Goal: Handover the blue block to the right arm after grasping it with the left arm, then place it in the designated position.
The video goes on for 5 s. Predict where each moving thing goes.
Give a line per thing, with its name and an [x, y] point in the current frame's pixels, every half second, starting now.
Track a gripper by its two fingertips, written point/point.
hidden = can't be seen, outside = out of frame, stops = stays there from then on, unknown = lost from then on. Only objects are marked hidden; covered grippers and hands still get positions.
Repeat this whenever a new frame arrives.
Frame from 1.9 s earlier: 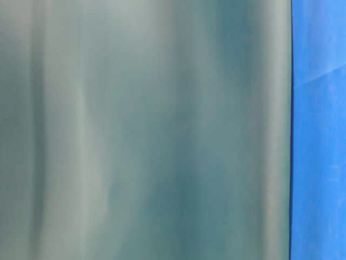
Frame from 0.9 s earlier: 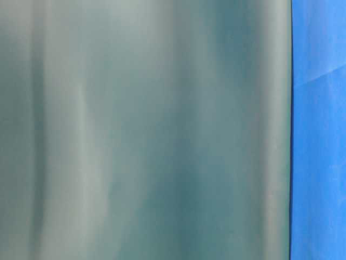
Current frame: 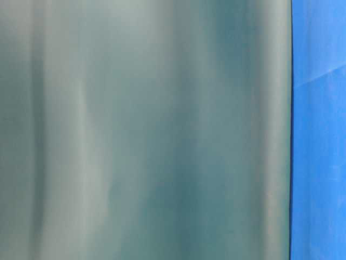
robot's left gripper: outside [96, 210]/[74, 229] [102, 155]/[81, 159] [151, 161]/[134, 162] [174, 156]/[165, 155] [171, 153]/[162, 151] [172, 153]/[162, 151] [171, 153]/[162, 151] [201, 150]/[200, 147] [306, 145]/[335, 139] outside

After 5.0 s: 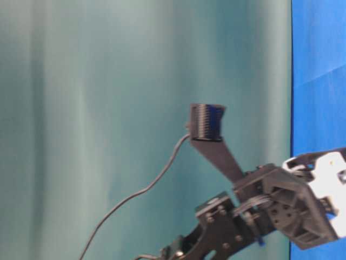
blue block: hidden hidden hidden hidden [237, 150] [179, 145] [177, 146] [177, 146] [158, 143] [117, 169] [99, 182]
robot's left gripper: outside outside outside [343, 146]/outside [234, 139]/[240, 139] [179, 138]/[177, 138] [180, 138]/[177, 138] [180, 138]/[178, 138] [167, 134]/[162, 134] [107, 156]/[94, 162] [96, 175]/[81, 183]

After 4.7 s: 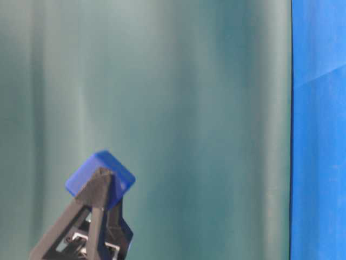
blue block: [100, 181] [98, 183] [96, 185] [96, 185] [96, 185] [96, 185] [96, 185] [96, 185] [96, 185] [96, 185] [93, 184]
robot's left gripper: [100, 172]/[86, 181] [96, 175]/[82, 183] [96, 175]/[81, 183] [96, 175]/[80, 183] [96, 175]/[81, 183] [96, 175]/[81, 183] [96, 175]/[81, 183] [95, 175]/[80, 183] [96, 175]/[80, 183] [96, 175]/[81, 183] [93, 175]/[78, 184]
robot's right gripper: outside outside outside outside outside outside outside outside [95, 54]/[23, 73] [91, 147]/[15, 160] [92, 175]/[17, 186]

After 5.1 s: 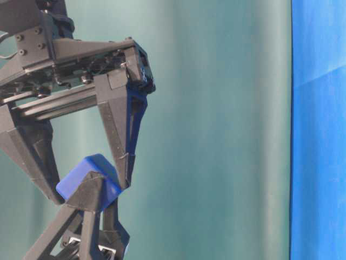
blue block: [92, 184] [91, 184] [91, 184] [90, 183] [90, 182] [86, 129] [82, 80] [84, 64] [87, 57] [90, 52] [91, 52]
robot's left gripper: [93, 175]/[78, 184] [92, 176]/[76, 185] [93, 176]/[77, 184] [100, 174]/[75, 187] [102, 173]/[72, 188] [97, 181]/[65, 199] [100, 182]/[70, 200] stops
robot's right gripper: [92, 175]/[18, 186] [75, 177]/[37, 183] [76, 177]/[39, 183] [77, 177]/[41, 183] [76, 177]/[45, 182] [76, 114]/[47, 121] [70, 54]/[41, 62] [68, 53]/[43, 62] [60, 47]/[62, 57] [55, 43]/[68, 51] [55, 42]/[68, 51]

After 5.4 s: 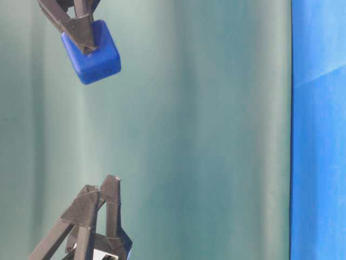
blue block: [91, 52] [95, 51] [119, 40] [151, 28] [163, 32] [175, 35] [258, 83] [342, 132] hidden hidden hidden
robot's left gripper: [100, 182]/[69, 200] [100, 182]/[69, 200] [100, 182]/[70, 200] [97, 181]/[67, 199] [97, 181]/[67, 199] [97, 181]/[67, 199] [97, 181]/[67, 199] [97, 181]/[67, 199] [97, 181]/[67, 199] [96, 181]/[66, 198] [93, 180]/[61, 197]
robot's right gripper: [55, 42]/[68, 51] [56, 43]/[68, 51] [86, 37]/[96, 44] [120, 25]/[127, 30] [121, 24]/[128, 30] [135, 36]/[141, 41] [226, 101]/[226, 102] [302, 153]/[298, 149] [337, 179]/[331, 172] [345, 178]/[338, 172] outside/[338, 170]

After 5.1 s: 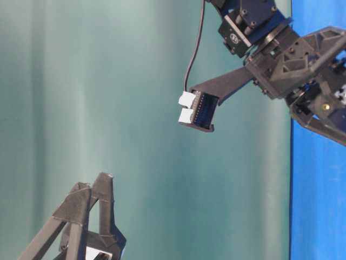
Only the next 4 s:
robot's right gripper: outside/[338, 168] [331, 179]/[323, 165] [208, 129]/[219, 123] [101, 53]/[127, 59] [82, 29]/[110, 39] [68, 29]/[99, 43] [81, 31]/[111, 46] stops

